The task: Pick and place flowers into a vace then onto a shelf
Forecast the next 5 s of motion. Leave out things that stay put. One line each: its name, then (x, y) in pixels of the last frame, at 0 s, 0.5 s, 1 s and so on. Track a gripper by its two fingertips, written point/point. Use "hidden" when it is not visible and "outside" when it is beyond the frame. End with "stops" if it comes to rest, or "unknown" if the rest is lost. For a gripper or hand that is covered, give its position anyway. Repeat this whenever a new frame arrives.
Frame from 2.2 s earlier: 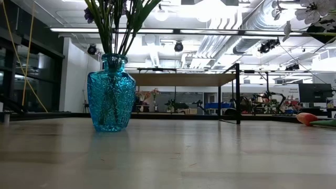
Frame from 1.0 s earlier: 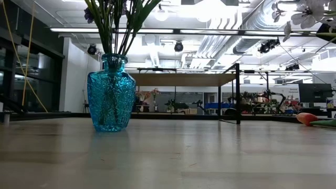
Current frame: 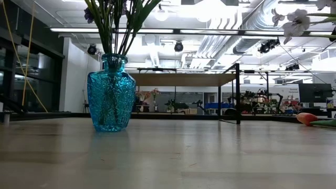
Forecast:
white blossom flower stem: (306, 23) (305, 23) (305, 24) (305, 25) (305, 24) (305, 24) (306, 22) (308, 20) (314, 15) (316, 13) (309, 20)

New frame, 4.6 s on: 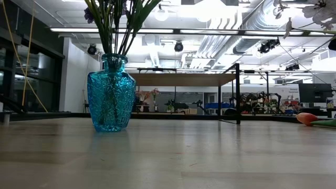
white blossom flower stem: (316, 14) (307, 21) (312, 17) (312, 16) (308, 20) stops
robot's right gripper: outside outside outside outside outside (335, 19)/(331, 30) (314, 50)/(313, 50) (314, 51)/(312, 51) (313, 50)/(311, 50) (314, 50)/(312, 50) outside

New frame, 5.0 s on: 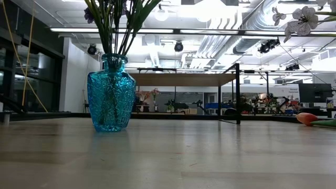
robot's right gripper: outside outside outside outside outside/(267, 7) outside/(279, 6) outside/(309, 0) outside outside outside outside

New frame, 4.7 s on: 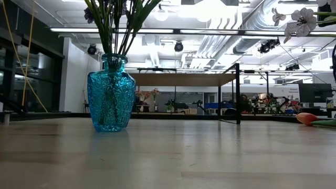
robot's right gripper: outside (335, 43)/(331, 55) (321, 47)/(322, 56) (306, 52)/(311, 56) (307, 53)/(313, 56) (304, 42)/(311, 46) (308, 11)/(314, 17) outside/(325, 2) stops

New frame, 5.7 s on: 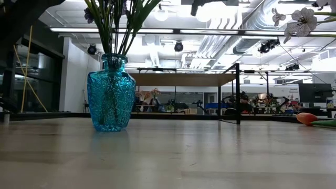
robot's left gripper: outside (221, 6)/outside (222, 5)/outside (222, 4)/outside (222, 5)/outside (221, 7)/outside (221, 6)/outside (222, 5)/outside (223, 4)/outside outside outside
robot's right gripper: outside/(310, 6) (296, 14)/(296, 21) outside/(295, 4) (279, 2)/(277, 11) (266, 26)/(266, 33) (263, 32)/(261, 40) (270, 11)/(262, 21) outside/(291, 2) outside outside/(328, 3) outside/(332, 24)

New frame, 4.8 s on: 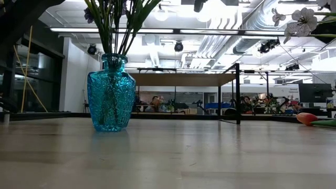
robot's right gripper: outside/(332, 20) outside outside outside outside outside outside outside outside outside outside

